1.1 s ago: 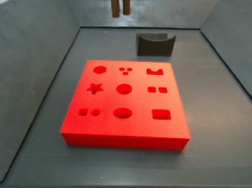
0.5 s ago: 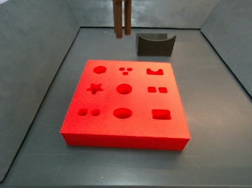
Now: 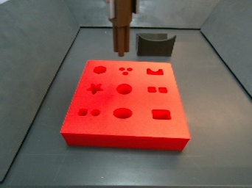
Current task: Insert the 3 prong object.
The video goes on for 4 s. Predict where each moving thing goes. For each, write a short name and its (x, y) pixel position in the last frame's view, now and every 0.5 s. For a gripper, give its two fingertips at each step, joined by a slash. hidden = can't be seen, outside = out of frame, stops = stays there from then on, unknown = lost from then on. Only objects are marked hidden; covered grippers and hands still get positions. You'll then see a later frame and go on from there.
brown three-prong peg: (122, 24) (127, 29) (132, 35) (132, 43) (131, 51) (129, 56) (128, 60) (127, 62) (127, 63)
robot gripper: (112, 19)/(135, 13) (118, 25)/(139, 20) (125, 31)/(143, 27) (125, 39)/(143, 35) (125, 48)/(142, 44) (123, 55)/(140, 51) (121, 60)/(138, 57) (120, 62)/(137, 58) (120, 64)/(137, 59)

